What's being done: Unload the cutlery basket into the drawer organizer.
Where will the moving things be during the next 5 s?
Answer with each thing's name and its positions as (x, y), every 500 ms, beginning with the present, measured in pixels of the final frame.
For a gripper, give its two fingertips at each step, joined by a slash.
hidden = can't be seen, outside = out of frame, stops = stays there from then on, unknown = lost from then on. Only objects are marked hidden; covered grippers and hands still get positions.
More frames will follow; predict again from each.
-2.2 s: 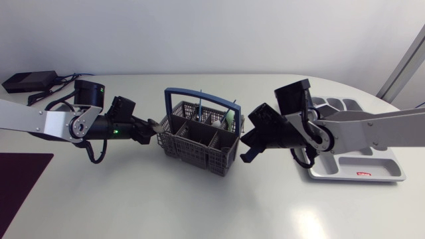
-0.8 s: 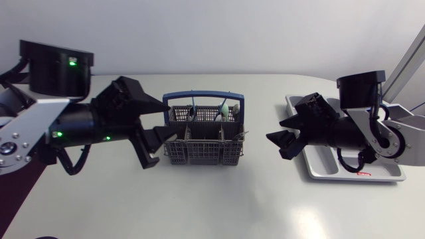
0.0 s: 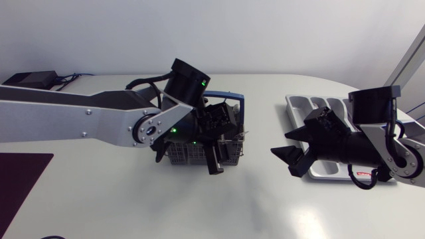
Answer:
metal table knife: (235, 141) (235, 141) (236, 124) (237, 104) (243, 96) (250, 111) (250, 123) (251, 134) (280, 123) (316, 107) (349, 96)
robot's left gripper: (233, 128)/(238, 151) (241, 131)/(244, 143) (241, 119)/(241, 120) (244, 93)/(244, 93) (254, 95)/(254, 95) (257, 117)/(257, 117) (260, 130)/(260, 130) (263, 136)/(263, 136) (268, 73)/(280, 97) (220, 13)/(244, 32) (180, 26)/(207, 44)
robot's right gripper: (270, 152)/(285, 137) (261, 158)/(276, 140) (258, 161)/(273, 142) (253, 156)/(268, 136) (242, 143)/(257, 121) (237, 164)/(246, 141) (241, 169)/(243, 163) (237, 173)/(238, 170) (240, 183)/(240, 182) (278, 156)/(279, 155) (345, 119)/(346, 119)

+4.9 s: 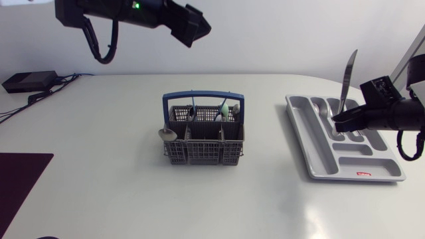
metal table knife: (345, 94) (366, 104) (381, 113) (372, 121) (367, 129) stops
large metal spoon: (172, 140) (172, 140) (172, 140) (172, 140) (172, 140) (172, 140) (172, 140) (172, 136) (170, 123) (168, 97) (178, 108)
robot's left gripper: (184, 13)/(212, 31) (171, 46)/(196, 66) (159, 54)/(184, 77) (148, 71)/(173, 94) (137, 92)/(158, 120) (144, 107)/(157, 140) (164, 122)/(168, 143) (167, 138)/(167, 140) (167, 117)/(167, 118) (161, 84)/(161, 84) (169, 107)/(169, 108)
robot's right gripper: (333, 120)/(335, 119) (368, 125)/(369, 125) (373, 137)/(374, 137) (366, 138)/(368, 138) (359, 135)/(369, 135) (345, 123)/(367, 119) (303, 132)/(325, 121) (295, 137)/(317, 126) (288, 141)/(308, 129) (283, 143)/(303, 130) (265, 147)/(286, 125)

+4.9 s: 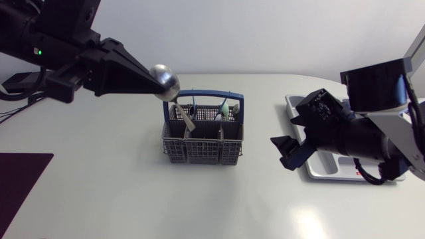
large metal spoon: (172, 95) (198, 148) (216, 175) (221, 184) (231, 179) (266, 154) (321, 116) (339, 103) (332, 106) (329, 113) (329, 119)
robot's left gripper: (163, 90)/(163, 90) (190, 158)/(190, 158) (213, 194)/(212, 195) (214, 198)/(214, 199) (224, 152)/(215, 182) (185, 51)/(196, 75) (146, 70)/(164, 94) (131, 85)/(151, 110) (126, 96)/(146, 122) (123, 105)/(144, 132) (125, 122)/(145, 147)
robot's right gripper: (271, 142)/(292, 123) (245, 184)/(260, 151) (229, 206)/(237, 172) (224, 201)/(225, 193) (227, 207)/(227, 207) (271, 165)/(271, 165) (329, 122)/(329, 122) (337, 117)/(337, 117) (331, 121)/(331, 121) (322, 124)/(325, 124) (318, 109)/(330, 107)

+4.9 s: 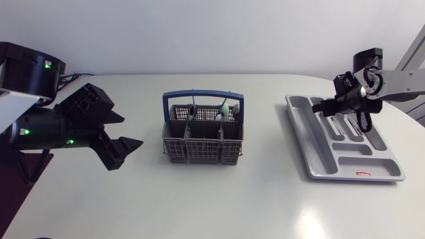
gray cutlery basket with blue handle: (203, 130) (203, 130) (203, 130) (202, 135) (199, 142) (202, 142) (205, 143) (204, 147) stops
blue straw: (220, 112) (220, 112) (220, 112) (222, 120) (223, 132) (225, 133) (227, 140) (225, 156) (223, 165) stops
blue straw: (194, 111) (194, 111) (194, 111) (197, 114) (202, 118) (205, 118) (213, 120) (222, 126) (228, 130) stops
mint green spoon: (224, 117) (224, 117) (224, 117) (227, 126) (231, 139) (232, 140) (231, 147) (228, 160) (225, 168) stops
robot's left gripper: (124, 119)/(143, 144) (139, 133)/(156, 157) (160, 151)/(164, 158) (169, 153)/(169, 153) (157, 145)/(157, 145) (160, 141)/(160, 142) (169, 136)/(169, 136) (180, 125)/(180, 126) (159, 116)/(162, 119) (154, 142)/(158, 150) (163, 155)/(166, 164)
robot's right gripper: (323, 114)/(334, 112) (277, 105)/(290, 101) (248, 101)/(251, 101) (234, 109)/(235, 109) (239, 117)/(240, 117) (252, 130)/(253, 130) (243, 143)/(244, 142) (236, 164)/(237, 163) (246, 162)/(247, 161) (242, 143)/(246, 139) (234, 159)/(242, 146)

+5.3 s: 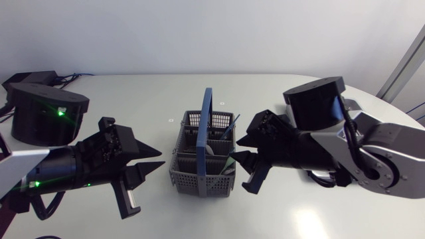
blue straw: (223, 165) (223, 165) (220, 160) (262, 130) (309, 121) (328, 138) (323, 147) (318, 148) (314, 151) stops
robot's left gripper: (161, 154)/(165, 164) (160, 159)/(164, 169) (160, 161)/(163, 170) (160, 159)/(163, 169) (163, 161)/(166, 171) (163, 163)/(166, 173) (163, 165)/(166, 175) (163, 165)/(166, 175) (163, 168)/(166, 178) stops
robot's right gripper: (229, 157)/(237, 145) (226, 153)/(228, 150) (226, 143)/(226, 143) (248, 103)/(248, 103) (326, 100)/(326, 100) (333, 127)/(333, 127) (320, 130)/(321, 130) (310, 126)/(316, 125) (284, 109)/(297, 103) (238, 126)/(251, 120) (231, 129)/(242, 124)

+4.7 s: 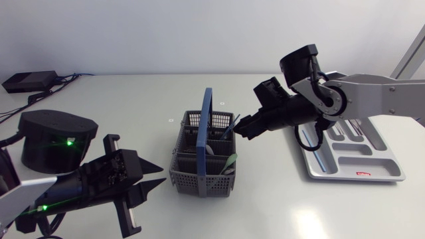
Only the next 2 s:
blue straw: (228, 130) (228, 130) (226, 130) (229, 123) (235, 114)
robot's right gripper: (233, 131)/(246, 125) (230, 125)/(239, 121) (226, 126)/(228, 125) (226, 116)/(226, 116) (278, 86)/(278, 86)

